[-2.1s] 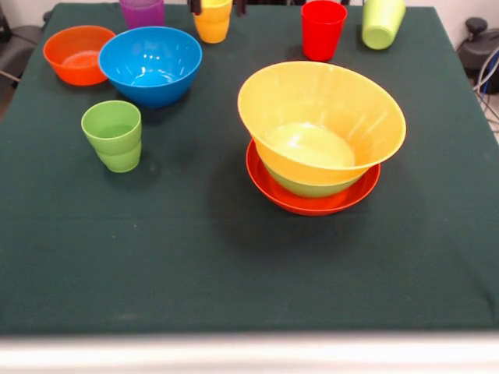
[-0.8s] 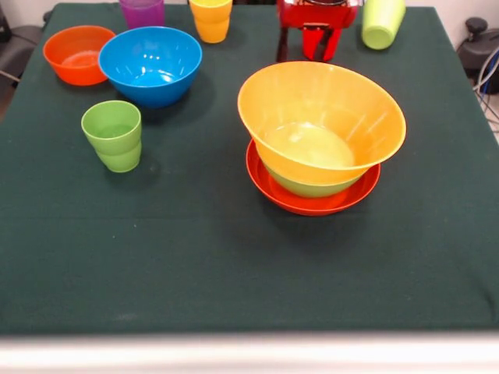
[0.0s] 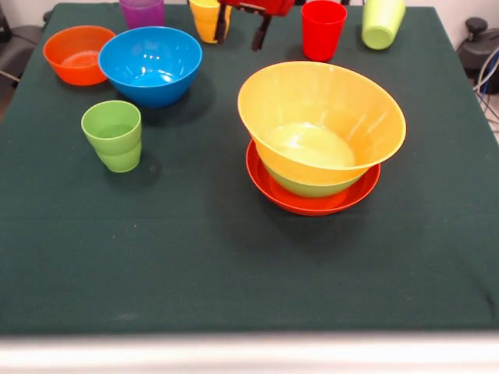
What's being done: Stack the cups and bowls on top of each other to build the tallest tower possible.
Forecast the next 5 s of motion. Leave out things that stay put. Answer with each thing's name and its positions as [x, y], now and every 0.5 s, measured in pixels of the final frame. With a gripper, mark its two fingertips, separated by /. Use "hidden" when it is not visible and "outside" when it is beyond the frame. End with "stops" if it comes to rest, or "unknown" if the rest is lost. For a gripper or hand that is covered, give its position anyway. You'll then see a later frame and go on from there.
blue bowl: [150, 66] [150, 66] [150, 65] [151, 58] [168, 56] [176, 55] [177, 52] [166, 41] [161, 40] stops
purple cup: [143, 15] [143, 15] [143, 15] [143, 15] [143, 15] [143, 15] [143, 15] [141, 12] [127, 10] [109, 12] [92, 16]
gripper: [257, 49]/[229, 43] [232, 43]/[205, 36] [211, 42]/[185, 34] [201, 66]/[176, 59] [206, 90]/[181, 84] [201, 98]/[177, 92] [189, 97]/[165, 90] [187, 93]/[162, 85] [187, 86]/[161, 77] [191, 86]/[165, 77] [212, 73]/[187, 64]

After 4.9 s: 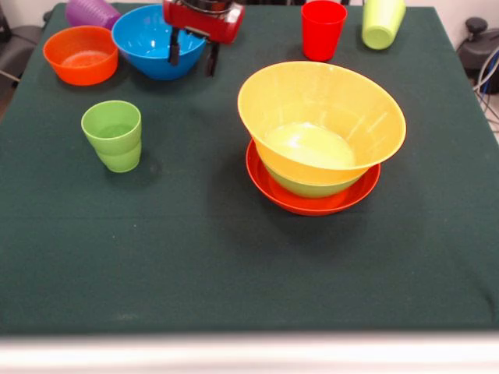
blue bowl: [161, 41] [161, 41] [161, 41] [161, 41] [159, 41] [157, 34] [152, 29] [154, 16] [169, 3] [178, 9] [195, 52]
large yellow bowl: [320, 122] [320, 122] [320, 122] [320, 122] [320, 122] [320, 122] [320, 122] [320, 122] [320, 122] [320, 122] [333, 129]
green bowl: [313, 157] [313, 157] [313, 157] [313, 157] [313, 157] [313, 157] [313, 157] [313, 157] [313, 157] [313, 157] [325, 164]
gripper: [207, 76]/[181, 68] [227, 57]/[202, 49] [222, 55]/[198, 47] [215, 57]/[192, 49] [205, 53]/[183, 44] [207, 50]/[185, 41] [190, 43]/[190, 43] [192, 37]/[192, 37] [214, 5]/[214, 5] [228, 41]/[228, 41] [249, 86]/[249, 86]

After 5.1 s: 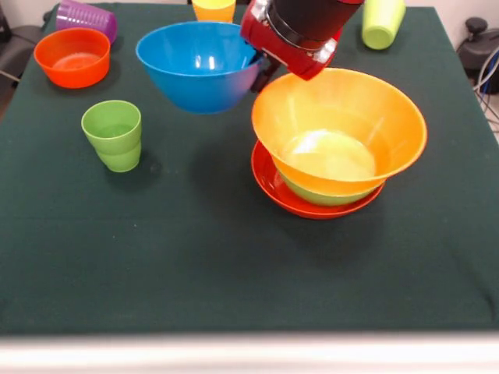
blue bowl: [200, 67] [225, 52] [240, 26] [243, 12] [256, 30] [286, 46] [306, 49] [323, 63] [348, 125] [357, 132] [358, 132]
large yellow bowl: [338, 131] [350, 132] [356, 132] stops
green bowl: [329, 166] [339, 168] [344, 168] stops
shallow red bowl: [320, 168] [331, 170] [337, 171] stops
gripper: [254, 90]/[254, 90] [279, 83]/[279, 83] [295, 52]/[295, 52] [295, 22]/[295, 22] [307, 43]/[307, 43] [340, 56]/[340, 56] [364, 58]/[364, 58] [381, 70]/[378, 69] [413, 85]/[377, 75] [407, 88]/[372, 77] [382, 70]/[349, 59]

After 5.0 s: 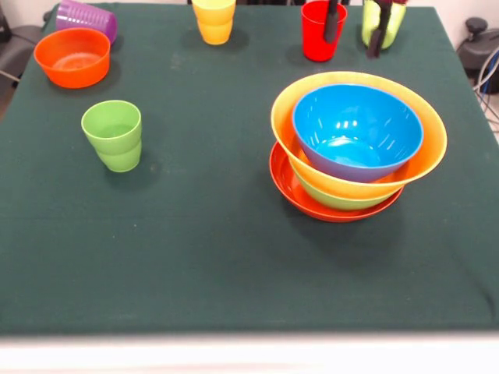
gripper: [373, 59]/[340, 48] [353, 25]/[323, 12] [339, 9]/outside [281, 4]/outside [255, 4]/outside [267, 1]/outside outside outside [188, 4]/outside [181, 17]/[159, 8] [163, 34]/[142, 26]

